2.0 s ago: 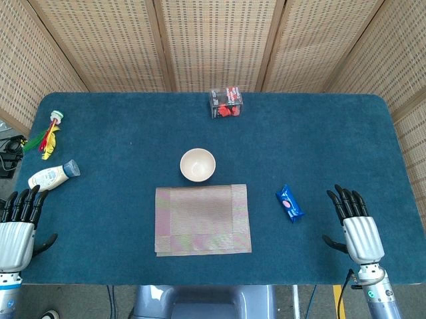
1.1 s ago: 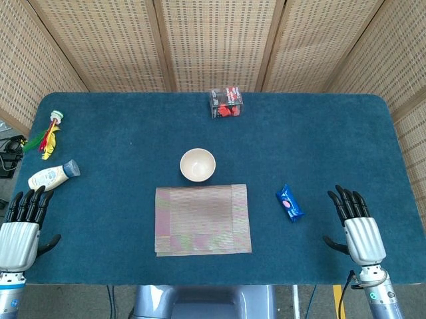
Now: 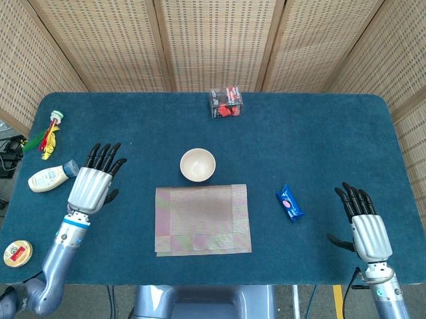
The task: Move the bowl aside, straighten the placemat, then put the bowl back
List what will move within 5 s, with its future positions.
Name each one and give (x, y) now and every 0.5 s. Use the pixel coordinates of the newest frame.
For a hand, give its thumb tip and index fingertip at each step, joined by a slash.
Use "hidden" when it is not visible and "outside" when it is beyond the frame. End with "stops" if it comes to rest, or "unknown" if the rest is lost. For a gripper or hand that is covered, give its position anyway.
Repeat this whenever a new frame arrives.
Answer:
cream bowl: (198, 165) (198, 165) (198, 165) (198, 165) (199, 166) (191, 164) (159, 151) (125, 159) (109, 165) (103, 165) (100, 163)
left robot hand: (118, 190)/(126, 159) (153, 177)/(164, 152) (175, 175)/(186, 157) (186, 177)/(193, 163) (189, 177)/(196, 166) (182, 175)/(189, 164) (150, 163)/(157, 152) (118, 175)/(123, 161) (102, 182)/(106, 165) (94, 186)/(99, 158) (100, 193)/(107, 159)
right robot hand: (328, 235)/(335, 189) (333, 231)/(343, 185) (341, 227)/(355, 180) (342, 226)/(356, 180) (341, 227)/(356, 180) (339, 228)/(353, 181) (336, 229)/(349, 183) (332, 232)/(342, 186) (330, 234)/(339, 188) (328, 235)/(338, 188) (327, 237)/(336, 190)

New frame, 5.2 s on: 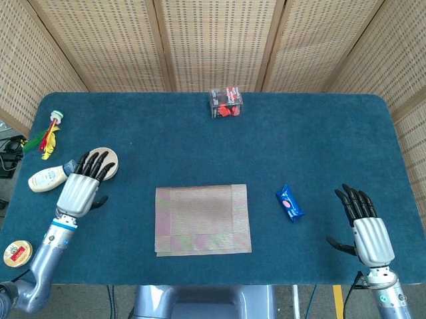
left robot hand: (107, 197)/(114, 163) (138, 235)/(147, 212) (146, 249)/(155, 232) (150, 250)/(158, 235) (159, 249)/(166, 236) (162, 249)/(170, 237) (165, 248)/(172, 237) (165, 247)/(171, 236) (165, 243)/(171, 233) (165, 228)/(171, 218) (166, 177)/(171, 166)
right robot hand: (327, 237)/(335, 191) (326, 238)/(334, 191) (326, 238)/(335, 191) (327, 238)/(336, 191) (327, 237)/(336, 190) (327, 238)/(337, 190) (327, 238)/(337, 191) (327, 239)/(336, 191) (327, 239)/(337, 191) (328, 239)/(339, 191) (333, 235)/(345, 187)

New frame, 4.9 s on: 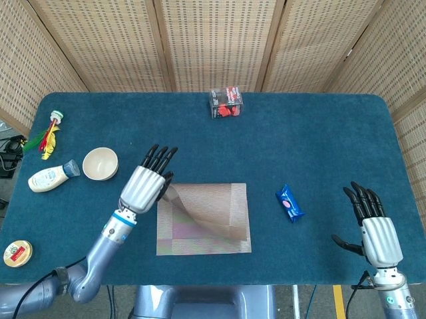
beige woven placemat: (203, 219) (200, 205) (201, 191) stops
left robot hand: (167, 185)/(172, 175) (160, 143)/(163, 131) (148, 143)/(156, 113) (138, 154)/(144, 114) (107, 186)/(107, 146) (78, 222)/(73, 182) (69, 229)/(63, 189) (68, 228)/(62, 188) (67, 227)/(60, 187) (66, 226)/(58, 186) (65, 225)/(57, 185)
right robot hand: (332, 236)/(344, 188) (335, 231)/(347, 184) (334, 232)/(345, 185) (332, 232)/(343, 186) (326, 236)/(332, 190) (315, 243)/(316, 198) (284, 253)/(276, 211) (255, 257)/(240, 216) (250, 256)/(236, 216) (248, 255)/(236, 216) (243, 250)/(233, 215)

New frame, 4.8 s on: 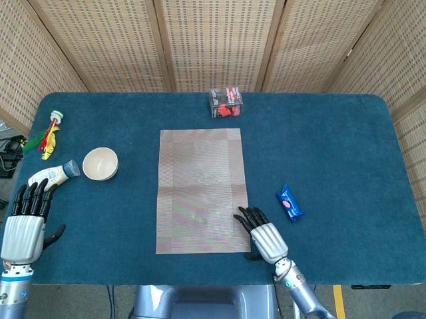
beige woven placemat: (202, 191) (201, 190) (200, 189) (200, 189) (200, 189) (200, 189) (200, 190) (202, 191) (212, 194) (233, 189) (250, 182)
right robot hand: (245, 254)/(234, 215) (240, 244)/(232, 215) (242, 242)/(234, 217) (240, 242)/(237, 228) (240, 240)/(238, 233) (240, 238)/(238, 234) (242, 239)/(239, 236) (245, 239)/(242, 236) (269, 226)/(266, 223) (298, 195)/(295, 191) (316, 169)/(314, 166)

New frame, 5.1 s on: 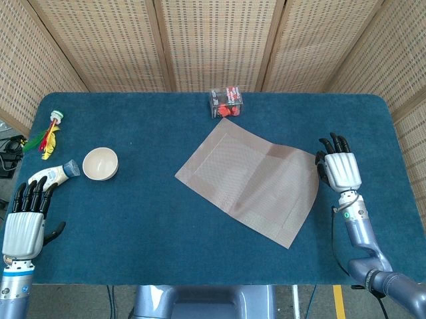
left robot hand: (65, 222)/(57, 183) (67, 223)/(59, 184) (80, 216)/(76, 175) (112, 197)/(120, 155) (153, 177)/(166, 142) (177, 172)/(190, 146) (186, 173)/(198, 150) (190, 173)/(200, 154) (196, 173)/(205, 158) (198, 172)/(206, 163) (196, 177)/(202, 168)
right robot hand: (319, 165)/(317, 162) (325, 182)/(324, 140) (332, 208)/(341, 164) (333, 219)/(348, 175) (334, 218)/(349, 173) (338, 216)/(355, 171) (339, 215)/(359, 170) (339, 214)/(359, 170) (340, 213)/(363, 168) stops

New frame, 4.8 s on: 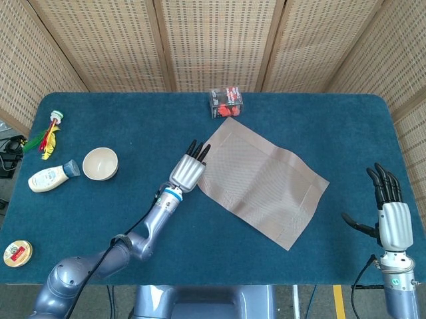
beige woven placemat: (258, 182) (252, 186) (237, 194) (227, 201) (223, 204) (219, 206) stops
left robot hand: (199, 173)/(206, 164) (191, 183)/(198, 174) (179, 209)/(186, 200) (174, 231)/(181, 223) (171, 239)/(179, 231) (167, 242)/(179, 230) (164, 246)/(185, 226) (124, 219)/(137, 186) (88, 201)/(92, 168) (83, 195)/(85, 166) (90, 192)/(94, 166)
right robot hand: (343, 214)/(367, 169) (338, 216)/(361, 171) (333, 219)/(354, 174) (331, 221)/(351, 176) (330, 223)/(350, 177) (328, 224)/(347, 178) (326, 226)/(344, 180) (323, 229)/(339, 183) (321, 230)/(337, 185) stops

